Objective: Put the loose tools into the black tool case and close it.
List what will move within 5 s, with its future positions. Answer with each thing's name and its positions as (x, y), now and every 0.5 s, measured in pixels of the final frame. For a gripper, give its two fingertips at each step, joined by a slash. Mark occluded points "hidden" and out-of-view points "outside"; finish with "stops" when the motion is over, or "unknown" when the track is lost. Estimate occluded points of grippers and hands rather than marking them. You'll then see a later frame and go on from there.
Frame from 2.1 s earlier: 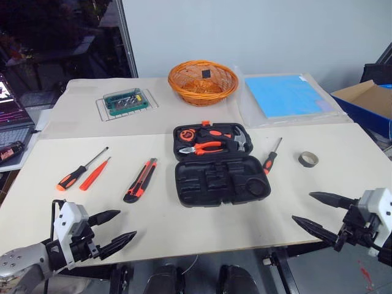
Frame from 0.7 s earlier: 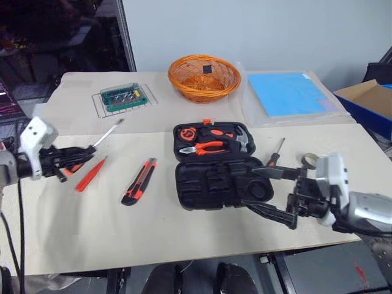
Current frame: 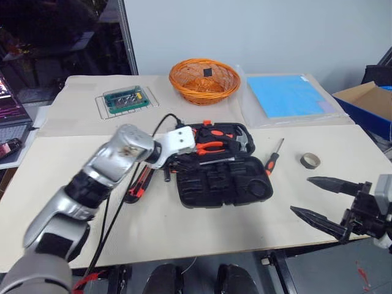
black and orange screwdriver: (197, 164) (203, 168) (207, 167) (207, 168) (205, 168) (203, 168) (203, 168) (203, 168) (195, 170) (200, 169) (199, 169)
black and orange screwdriver: (273, 160) (275, 160) (277, 160) (278, 161) (274, 160) (271, 159) (271, 158) (282, 159) (268, 148) (235, 170) (237, 169)
orange voltage tester pen: hidden (95, 174) (98, 173) (100, 173) (98, 175) (94, 176) (93, 176) (94, 176) (86, 180) (89, 179) (89, 179)
orange and black utility knife: (141, 181) (143, 181) (145, 180) hidden hidden (141, 182) (140, 182) (140, 183) (135, 185) (137, 184) (137, 184)
black plastic tool case: (220, 166) (222, 166) (223, 166) (224, 166) (221, 167) (219, 166) (219, 167) (219, 167) (212, 166) (216, 167) (215, 167)
left gripper: (197, 159)/(199, 167) (206, 163)/(208, 170) (212, 150)/(216, 161) (213, 162)/(214, 166) (213, 163)/(216, 171) (217, 158)/(226, 176) (209, 167)/(217, 187) (204, 168)/(213, 189) (186, 172)/(192, 196) (162, 186)/(168, 211) (162, 186)/(168, 211)
right gripper: (307, 179)/(290, 208) (307, 178)/(289, 206) (307, 179)/(288, 208) (306, 175)/(286, 203) (309, 171)/(287, 191) (310, 164)/(286, 169) (267, 161)/(262, 165) (282, 164)/(280, 169) (272, 146)/(269, 155) (242, 164)/(244, 173) (243, 162)/(246, 175)

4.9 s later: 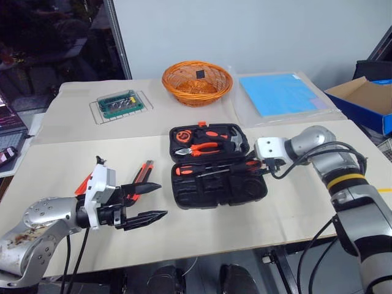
black and orange screwdriver: (237, 168) (237, 171) (237, 171) (230, 173) (227, 178) (228, 180) (226, 181) (229, 182) (230, 183) stops
orange voltage tester pen: (89, 179) (89, 178) (89, 178) (89, 179) (88, 179) (89, 178) (89, 179) (91, 177) (92, 176) (123, 179) (162, 182)
left gripper: (162, 186)/(168, 212) (164, 183)/(170, 208) (165, 181)/(171, 206) (164, 184)/(170, 209) (164, 185)/(170, 209) (164, 185)/(171, 209) (163, 183)/(169, 208) (95, 165)/(114, 171) (90, 175)/(96, 179) (121, 178)/(125, 182) (158, 180)/(161, 186)
right gripper: (243, 162)/(246, 174) (239, 160)/(247, 179) (240, 165)/(242, 177) (235, 168)/(237, 178) (234, 167)/(239, 183) (228, 171)/(229, 179) (227, 176)/(227, 181) (226, 164)/(217, 190) (230, 172)/(220, 204) (247, 176)/(235, 208) (266, 179)/(252, 211)

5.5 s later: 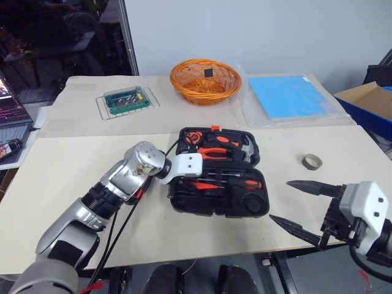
orange and black utility knife: (142, 182) (143, 182) (145, 182) (149, 176) (157, 166) (164, 156) (196, 176) (204, 191) (210, 204) stops
left gripper: (196, 183)/(197, 189) (212, 162)/(216, 175) (205, 176)/(206, 182) (191, 175)/(193, 181) (173, 167)/(180, 174) (156, 158)/(167, 168) (190, 166)/(194, 181) (203, 170)/(205, 184) (209, 178)/(209, 187) (206, 197)/(205, 202) (219, 173)/(227, 185)
right gripper: (286, 183)/(269, 215) (283, 183)/(266, 215) (281, 181)/(264, 213) (278, 177)/(263, 210) (274, 173)/(260, 207) (271, 168)/(257, 203) (284, 179)/(270, 214) (290, 183)/(275, 218) (292, 185)/(276, 221) (291, 187)/(275, 221) (329, 167)/(301, 182)

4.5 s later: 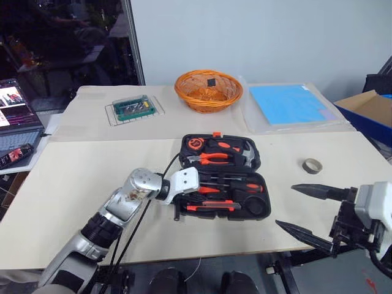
black and orange screwdriver: (203, 178) (203, 176) (203, 176) (201, 175) (200, 175) (200, 176) (199, 177) (197, 178) (196, 179) (199, 175) (200, 176)
orange voltage tester pen: (201, 190) (200, 189) (199, 189) (198, 190) (198, 189) (198, 189) (197, 190) (195, 191) (193, 193) (196, 187) (198, 189)
roll of black tape: (312, 166) (312, 164) (310, 162) (301, 162) (279, 178) (257, 194) (250, 200) (242, 199) (233, 197) (232, 192) (239, 194)
left gripper: (206, 197)/(205, 202) (219, 173)/(227, 185) (219, 168)/(227, 181) (217, 166)/(224, 181) (209, 171)/(214, 190) (201, 176)/(205, 200) (198, 171)/(202, 194) (196, 162)/(200, 182) (193, 153)/(198, 169) (190, 183)/(189, 211) (190, 186)/(190, 216)
right gripper: (291, 187)/(275, 221) (329, 167)/(301, 182) (314, 161)/(298, 174) (300, 158)/(295, 172) (277, 174)/(273, 188) (253, 189)/(251, 204) (249, 194)/(247, 211) (244, 191)/(240, 210) (239, 188)/(233, 209) (228, 192)/(222, 216) (235, 193)/(233, 206)

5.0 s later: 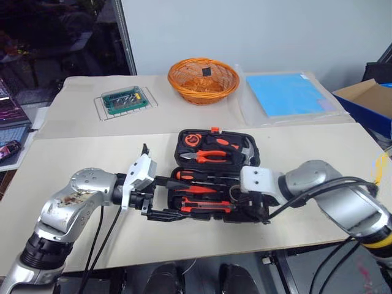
black and orange screwdriver: (200, 176) (200, 176) (202, 178) (202, 177) (199, 178) (198, 178) (197, 177) (190, 171) (186, 158) hidden hidden
black and orange screwdriver: (232, 186) (232, 185) (233, 187) (233, 186) (231, 189) (230, 188) (229, 186) (222, 177) (217, 161) hidden hidden
orange voltage tester pen: (198, 189) (198, 189) (198, 190) (199, 189) (196, 192) (195, 191) (194, 190) (189, 183) (186, 170) hidden hidden
orange and black utility knife: (206, 206) (206, 205) (208, 208) (208, 206) (205, 209) (205, 208) (204, 207) (199, 197) (196, 183) hidden hidden
roll of black tape: (239, 194) (253, 205) (255, 208) (255, 209) (253, 212) (252, 211) (251, 209) (244, 195) (239, 176) hidden hidden
black plastic tool case: (217, 176) (217, 176) (219, 178) (219, 177) (217, 178) (216, 177) (215, 176) (208, 167) (202, 157) (206, 183) (208, 189)
left gripper: (190, 186)/(190, 216) (194, 190)/(194, 219) (194, 190)/(194, 219) (196, 151)/(197, 160) (186, 141)/(183, 145) (181, 142)/(180, 147) (180, 141)/(179, 147) (172, 138)/(173, 145) (153, 138)/(154, 156) (135, 181)/(138, 196) (150, 188)/(149, 214)
right gripper: (235, 193)/(233, 206) (251, 201)/(250, 214) (252, 205)/(252, 219) (258, 159)/(259, 165) (259, 148)/(261, 151) (256, 148)/(257, 151) (250, 148)/(251, 152) (243, 140)/(243, 143) (247, 138)/(247, 145) (280, 185)/(276, 193) (258, 216)/(254, 220)

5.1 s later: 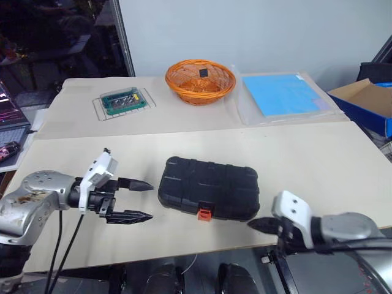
black plastic tool case: (209, 189) (197, 162) (192, 156) (191, 156) (190, 156) (190, 156) (189, 155) (188, 155) stops
left gripper: (154, 188)/(153, 217) (173, 179)/(176, 206) (183, 168)/(188, 193) (183, 167)/(187, 191) (181, 167)/(186, 192) (180, 167)/(185, 192) stops
right gripper: (251, 221)/(247, 224) (240, 163)/(235, 167) (229, 154)/(219, 163) (217, 162)/(202, 174) (215, 165)/(203, 175) (213, 166)/(204, 174) (212, 166)/(204, 173) (212, 163)/(203, 170) (210, 160)/(201, 167) (208, 162)/(199, 169) (209, 166)/(200, 177)

